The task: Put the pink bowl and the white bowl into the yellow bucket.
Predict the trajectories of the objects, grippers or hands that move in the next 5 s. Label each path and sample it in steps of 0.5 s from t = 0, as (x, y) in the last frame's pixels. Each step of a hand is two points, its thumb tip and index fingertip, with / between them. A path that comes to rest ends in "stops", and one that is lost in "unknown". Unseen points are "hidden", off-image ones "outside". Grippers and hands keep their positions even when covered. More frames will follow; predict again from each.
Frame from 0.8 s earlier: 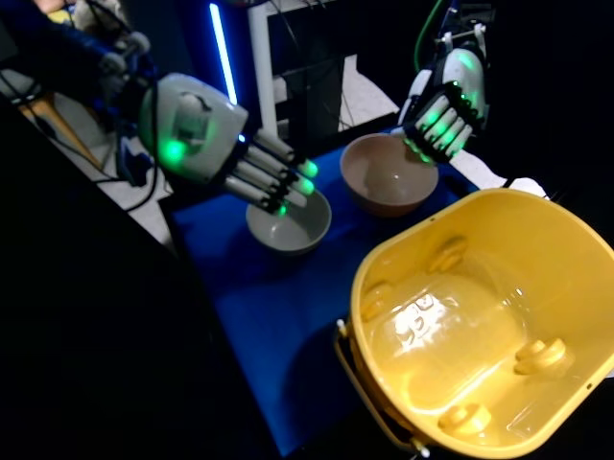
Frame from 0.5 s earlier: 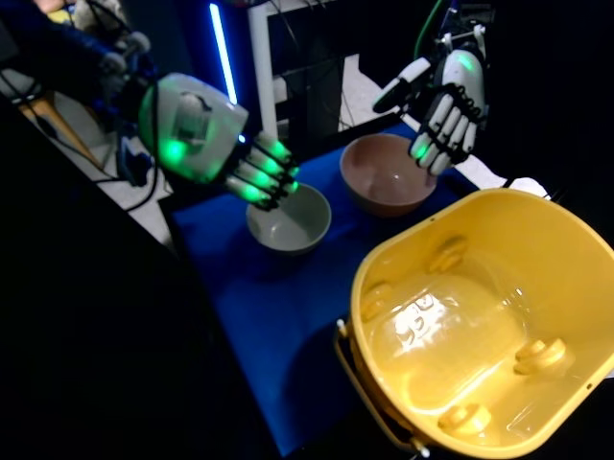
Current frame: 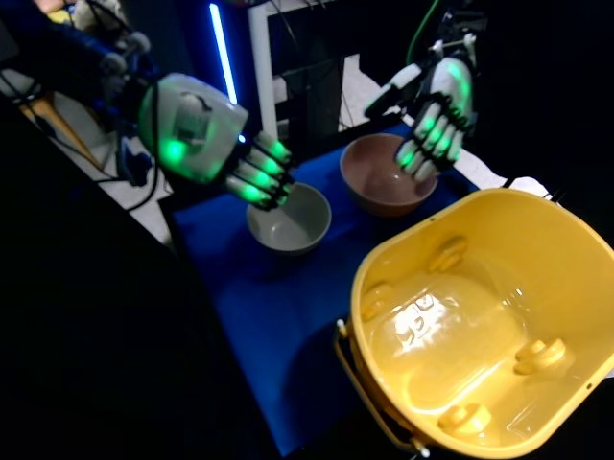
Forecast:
pink bowl: (389, 174) (401, 177) (405, 183) (403, 182) (401, 180) (403, 169) (416, 148) (438, 129) (448, 125) (496, 118) (541, 156)
white bowl: (289, 218) (289, 218) (285, 213) (283, 209) (282, 206) (293, 196) (312, 178) (328, 163) (345, 149) (374, 137) (413, 165)
left robot hand: (269, 161)/(292, 174) (273, 179)/(301, 189) (266, 197)/(304, 204) (262, 199)/(300, 200) (260, 196)/(296, 191) (268, 182)/(302, 173) (284, 161)/(320, 150) (297, 143)/(335, 128) (312, 126)/(348, 108) (335, 110)/(369, 95) (369, 134)/(414, 106)
right robot hand: (367, 115)/(400, 164) (361, 134)/(383, 183) (361, 140)/(382, 188) (370, 142)/(386, 178) (379, 140)/(388, 161) (390, 126)/(395, 140) (406, 99)/(414, 116) (420, 80)/(426, 94) (426, 76)/(440, 95) (456, 70)/(472, 80) (490, 107)/(522, 118)

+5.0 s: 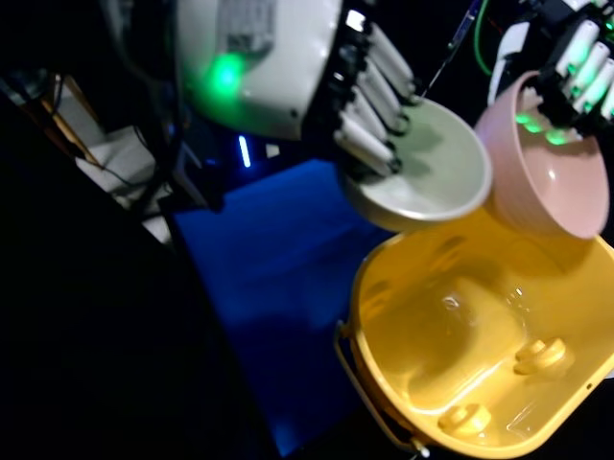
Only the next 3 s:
pink bowl: (541, 156) (589, 198) (562, 240) (554, 262) (513, 286) (490, 300) (494, 299)
white bowl: (413, 165) (489, 180) (487, 234) (483, 253) (450, 317) (429, 369) (432, 375)
left robot hand: (369, 134)/(414, 106) (441, 149)/(492, 116) (443, 203)/(500, 171) (442, 226)/(499, 197) (460, 220)/(518, 194) (479, 210)/(536, 193) (487, 157)/(546, 127)
right robot hand: (490, 107)/(522, 118) (518, 120)/(560, 137) (514, 165)/(564, 190) (513, 191)/(571, 216) (511, 174)/(573, 243) (505, 153)/(588, 254) (516, 126)/(606, 218)

